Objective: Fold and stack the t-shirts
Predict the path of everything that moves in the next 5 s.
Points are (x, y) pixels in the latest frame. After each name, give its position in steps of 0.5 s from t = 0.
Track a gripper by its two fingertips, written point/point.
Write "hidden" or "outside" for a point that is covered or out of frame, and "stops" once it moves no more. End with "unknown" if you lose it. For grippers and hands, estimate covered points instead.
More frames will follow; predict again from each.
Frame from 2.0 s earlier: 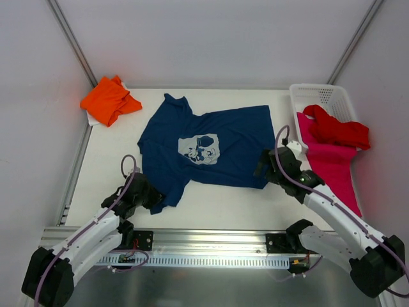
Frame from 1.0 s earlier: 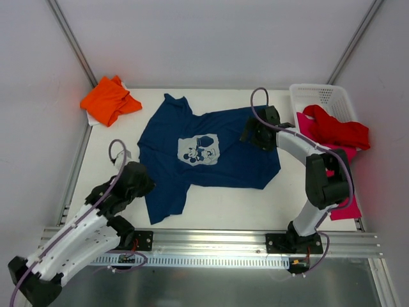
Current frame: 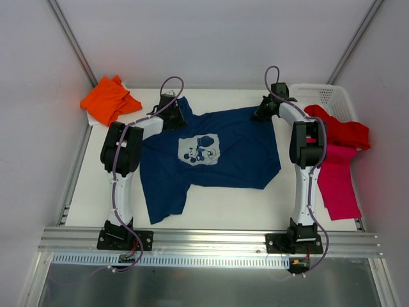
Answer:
navy blue printed t-shirt: (200, 152) (200, 152) (200, 152) (200, 151) (200, 150) (200, 150) (200, 150) (201, 149) (195, 140) (189, 132) (189, 132)
robot's left gripper: (185, 124)/(186, 124) (180, 115)/(180, 115) (179, 103)/(180, 103) (172, 99)/(173, 99) (150, 90)/(150, 90) (168, 83)/(168, 83) (200, 118)/(200, 117) (199, 113)/(200, 113) (187, 101)/(187, 100) (181, 90)/(190, 79) (171, 91)/(184, 83)
robot's right gripper: (252, 119)/(252, 119) (261, 116)/(261, 116) (256, 103)/(264, 113) (260, 102)/(266, 113) (260, 102)/(265, 113) (260, 101)/(265, 113) (261, 100)/(265, 112) (262, 100)/(265, 112) (263, 98)/(265, 111) (263, 97)/(264, 109) (256, 101)/(270, 110)

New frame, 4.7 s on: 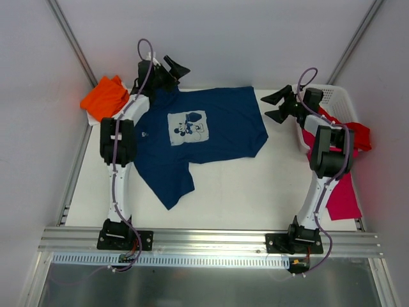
robot's left gripper: (180, 81)/(189, 70) (167, 125)/(182, 117) (146, 190)/(163, 178) (147, 206)/(166, 194) (164, 193)/(177, 183) (172, 191)/(173, 190) (168, 194)/(169, 193) (166, 194)/(166, 194) stops
robot's right gripper: (261, 99)/(265, 112) (258, 124)/(273, 134) (258, 158)/(275, 169) (256, 165)/(274, 175) (259, 167)/(276, 178) (256, 168)/(274, 178) (250, 139)/(265, 149) (251, 136)/(263, 145) (267, 156)/(267, 156) (262, 153)/(275, 162) (254, 148)/(267, 156)

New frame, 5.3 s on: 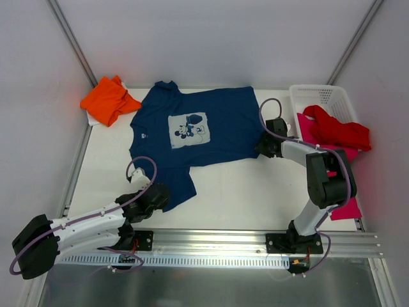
navy blue printed t-shirt: (190, 135) (193, 137) (201, 141) (210, 143) (212, 140) (212, 134) (212, 130) (213, 128) stops
robot's left gripper: (163, 195)/(163, 194) (163, 195)/(163, 194) (166, 196)/(167, 196) (172, 186)/(172, 186) (166, 159)/(167, 159) (175, 134)/(176, 134) (178, 127)/(178, 127) (177, 123)/(177, 123) (171, 121)/(172, 121) (156, 120)/(173, 111) (144, 112)/(163, 101)
robot's right gripper: (256, 149)/(261, 152) (258, 152)/(258, 152) (273, 166)/(273, 166) (277, 175)/(277, 175) (278, 168)/(278, 168) (271, 145)/(271, 145) (272, 143)/(272, 143) (273, 139)/(273, 139) (273, 138)/(273, 138) (268, 128)/(287, 136) (266, 117)/(285, 125)

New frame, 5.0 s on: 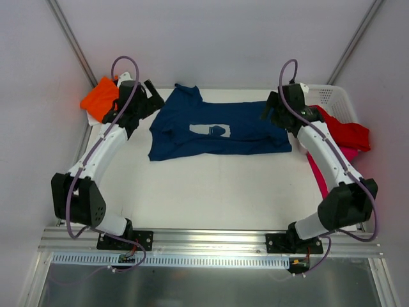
robot's left gripper: (144, 112)/(163, 101) (153, 164)/(172, 156) (149, 172)/(168, 163) (148, 175)/(167, 166) (147, 175)/(167, 167) (147, 175)/(166, 166) (147, 176)/(166, 168) (147, 176)/(166, 168) (147, 178)/(167, 169) (146, 178)/(166, 170) (145, 173)/(165, 166)
robot's right gripper: (265, 118)/(285, 125) (256, 153)/(256, 153) (265, 141)/(265, 141) (273, 142)/(273, 142) (275, 135)/(275, 135) (275, 126)/(275, 126) (263, 133)/(263, 133) (266, 142)/(266, 142) (272, 136)/(272, 136) (274, 119)/(276, 120) (267, 112)/(283, 120)

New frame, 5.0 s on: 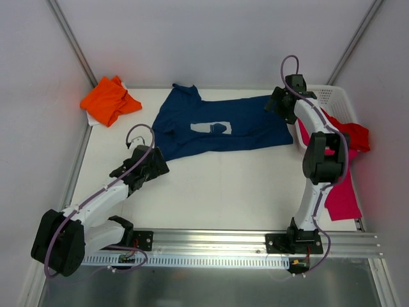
navy blue printed t-shirt: (215, 125) (215, 125) (215, 125) (215, 125) (215, 125) (215, 125) (215, 125) (213, 124) (209, 124) stops
robot's left gripper: (145, 173)/(165, 165) (137, 124)/(157, 117) (147, 91)/(162, 84) (156, 96)/(167, 85) (180, 98)/(190, 88) (179, 98)/(179, 98) (174, 97)/(174, 97) (171, 97)/(171, 97) (160, 102)/(160, 101) (158, 103)/(158, 103) (160, 100)/(160, 99)
robot's right gripper: (267, 112)/(283, 120) (244, 136)/(261, 143) (234, 158)/(250, 164) (229, 157)/(244, 162) (232, 160)/(248, 165) (233, 161)/(249, 166) (233, 161)/(249, 166) (230, 106)/(246, 112) (247, 99)/(260, 108) (253, 93)/(266, 102) (256, 69)/(268, 79)

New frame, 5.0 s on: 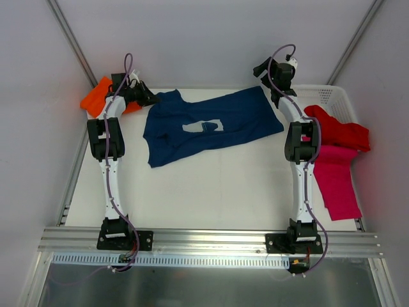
navy blue printed t-shirt: (206, 123) (206, 123) (206, 123) (206, 123) (207, 124) (207, 124) (208, 123) (207, 128) (206, 134) (205, 138) (205, 141)
robot's left gripper: (160, 100)/(160, 99) (161, 100)/(161, 99) (162, 99)/(162, 99) (162, 101)/(163, 101) (163, 101)/(163, 101) (163, 101)/(164, 101) (165, 91)/(165, 90) (163, 100)/(163, 100) (170, 120)/(171, 120) (164, 139)/(164, 139) (158, 147)/(159, 147)
robot's right gripper: (255, 70)/(267, 80) (258, 81)/(269, 92) (258, 81)/(267, 94) (249, 84)/(255, 92) (250, 91)/(250, 91) (254, 95)/(254, 95) (268, 79)/(268, 79) (272, 91)/(272, 91) (281, 107)/(281, 107) (282, 123)/(282, 123) (286, 131)/(286, 131)

